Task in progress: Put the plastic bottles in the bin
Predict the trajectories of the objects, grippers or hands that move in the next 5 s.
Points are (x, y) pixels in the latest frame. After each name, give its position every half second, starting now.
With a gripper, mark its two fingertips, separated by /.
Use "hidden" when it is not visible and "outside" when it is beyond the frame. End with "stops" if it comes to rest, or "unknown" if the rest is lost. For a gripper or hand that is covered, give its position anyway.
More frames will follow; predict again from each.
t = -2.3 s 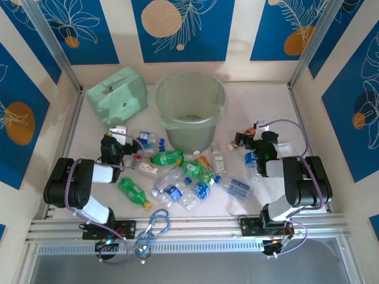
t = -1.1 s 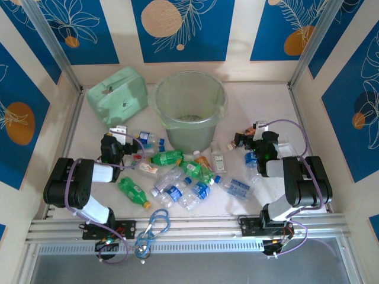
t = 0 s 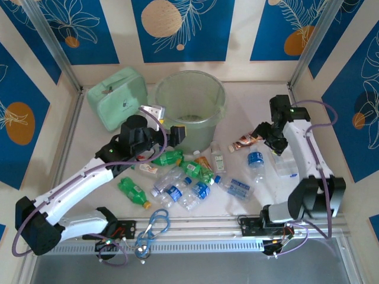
water bottle with blue label and white cap: (256, 164) (254, 164) (253, 163) (253, 161) (249, 149) (235, 96) (211, 85) (207, 83) (203, 81) (194, 71) (194, 89)
robot's left gripper: (163, 120)/(183, 126) (159, 114)/(180, 120) (161, 113)/(182, 119) (160, 113)/(181, 120) (154, 109)/(177, 114) (178, 99)/(195, 108) (200, 95)/(207, 105) (207, 98)/(208, 104) (203, 97)/(206, 102) (186, 77)/(197, 81) (185, 98)/(198, 101)
robot's right gripper: (257, 140)/(273, 150) (247, 154)/(264, 161) (247, 159)/(263, 164) (248, 161)/(262, 165) (245, 143)/(258, 149) (231, 88)/(241, 96) (208, 77)/(215, 85) (202, 77)/(208, 86) (203, 76)/(212, 88) (261, 102)/(274, 120) (259, 126)/(273, 143)

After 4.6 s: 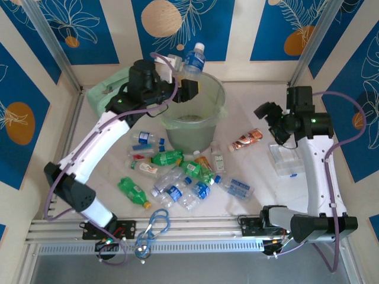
water bottle with blue label and white cap: (192, 69) (194, 95) hidden hidden hidden hidden hidden hidden hidden hidden hidden
brown coffee bottle: (246, 140) (246, 140) (246, 140) (246, 140) (246, 140) (247, 140) (247, 140) (248, 139) (247, 117) (230, 106) (220, 100)
robot's left gripper: (187, 81)/(199, 84) (183, 98)/(198, 101) (176, 89)/(194, 95) (165, 98)/(183, 106) (163, 106)/(180, 113) (165, 107)/(182, 113) (166, 107)/(183, 113) (166, 107)/(183, 113) (182, 108)/(195, 110) (202, 111)/(209, 113) (208, 109)/(212, 110)
robot's right gripper: (260, 115)/(273, 132) (259, 126)/(273, 143) (255, 126)/(270, 142) (247, 125)/(261, 138) (248, 130)/(261, 142) (249, 133)/(260, 144) (250, 135)/(259, 144) (252, 133)/(260, 140) (256, 104)/(263, 113) (237, 88)/(242, 96) (229, 83)/(233, 91)

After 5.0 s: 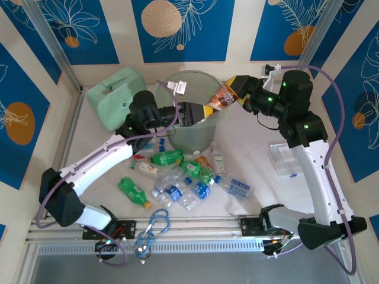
brown coffee bottle: (220, 100) (217, 101) (224, 116) (254, 157) (281, 189) (291, 184) hidden hidden (294, 183) stops
water bottle with blue label and white cap: (195, 195) (195, 195) (195, 195) (199, 203) (202, 210) (203, 212) (203, 212) (203, 212) (201, 211) (199, 208) (195, 203)
clear bottle with white label: (218, 158) (218, 158) (218, 158) (225, 150) (232, 143) stops
green bottle with yellow cap: (197, 171) (197, 171) (197, 171) (198, 175) (201, 178) (202, 178) (201, 178) (201, 178) hidden hidden hidden
robot's left gripper: (208, 109)/(212, 110) (210, 109)/(212, 110) (209, 110)/(211, 111) (191, 94)/(196, 94) (169, 106)/(174, 105) (168, 110)/(174, 109) (164, 122)/(172, 122) (158, 132)/(168, 132) (151, 140)/(163, 141) (147, 142)/(160, 143) (146, 143)/(160, 144)
robot's right gripper: (229, 83)/(233, 91) (224, 83)/(228, 91) (224, 83)/(234, 96) (241, 99)/(256, 113) (255, 158)/(272, 172) (273, 166)/(285, 182) (236, 170)/(253, 180) (211, 195)/(229, 203) (201, 200)/(218, 210) (198, 196)/(212, 205) (195, 192)/(208, 199)

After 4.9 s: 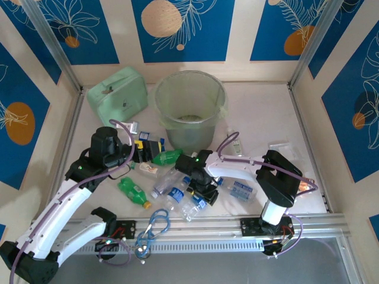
brown coffee bottle: (294, 183) hidden (294, 183) (294, 183) (294, 183) (294, 183) (294, 183) (293, 183) (293, 183) (291, 179) (266, 140)
water bottle with blue label and white cap: (197, 204) (189, 198) (191, 129) (192, 111) (185, 117) (181, 116) stops
robot's left gripper: (146, 143)/(160, 144) (146, 136)/(161, 138) (150, 123)/(164, 125) (151, 123)/(165, 123) (155, 122)/(167, 124) (157, 120)/(168, 123) (158, 121)/(169, 123) (158, 122)/(170, 124) (157, 123)/(169, 125) (157, 124)/(169, 126) (163, 122)/(173, 123)
robot's right gripper: (198, 194)/(210, 201) (189, 184)/(203, 189) (195, 98)/(207, 105) (191, 87)/(208, 96) (264, 127)/(279, 144) (287, 169)/(294, 189) (295, 173)/(300, 192) (294, 175)/(299, 191) (293, 177)/(298, 191) (292, 173)/(297, 186) (264, 131)/(272, 143)

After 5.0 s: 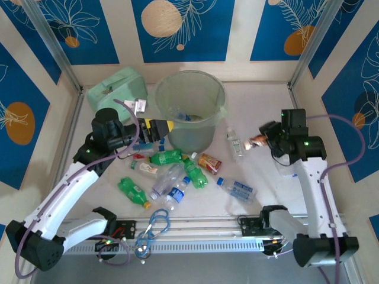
brown coffee bottle: (266, 140) (230, 117) (200, 98) (195, 92) (190, 86) hidden hidden hidden hidden hidden hidden
green bottle with yellow cap: (134, 192) (134, 192) (134, 192) (134, 192) (134, 192) (134, 192) (134, 192) (134, 192) (134, 192) (135, 192) (137, 185)
robot's left gripper: (162, 122)/(173, 123) (187, 114)/(193, 116) (193, 112)/(195, 113) (191, 109)/(194, 110) (180, 96)/(187, 97) (173, 98)/(189, 103) (113, 110)/(137, 106) (114, 173)/(130, 164) (119, 191)/(134, 179) (124, 186)/(136, 177) (123, 181)/(132, 174)
robot's right gripper: (265, 132)/(273, 144) (210, 99)/(220, 106) (194, 95)/(204, 102) (194, 93)/(209, 104) (248, 106)/(260, 124) (254, 125)/(266, 143) (249, 127)/(261, 144) (236, 139)/(255, 153) (226, 139)/(246, 150) (218, 144)/(237, 154) (210, 143)/(228, 151)

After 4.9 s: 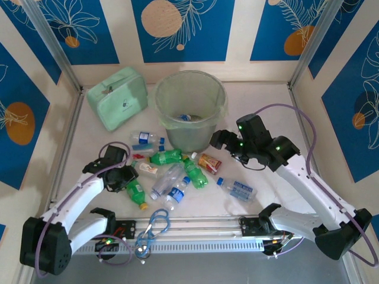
green bottle with yellow cap: (136, 192) (142, 157) (149, 127) (157, 119) (157, 120) (167, 107) (175, 98) hidden hidden hidden hidden
robot's left gripper: (124, 184)/(134, 177) (120, 155)/(128, 147) (138, 116)/(141, 109) (147, 110)/(146, 104) (149, 110)/(148, 104) (149, 113)/(149, 102) (135, 110)/(142, 104) (134, 117)/(144, 110) (135, 120)/(145, 113) (136, 125)/(146, 117) (137, 127)/(146, 118)
robot's right gripper: (214, 142)/(232, 151) (175, 147)/(193, 145) (157, 141)/(176, 137) (151, 131)/(170, 129) (150, 131)/(163, 129) (153, 128)/(165, 127) (182, 96)/(194, 98) (191, 96)/(209, 99) (207, 108)/(229, 110) (233, 171)/(257, 173) (232, 186)/(254, 191)

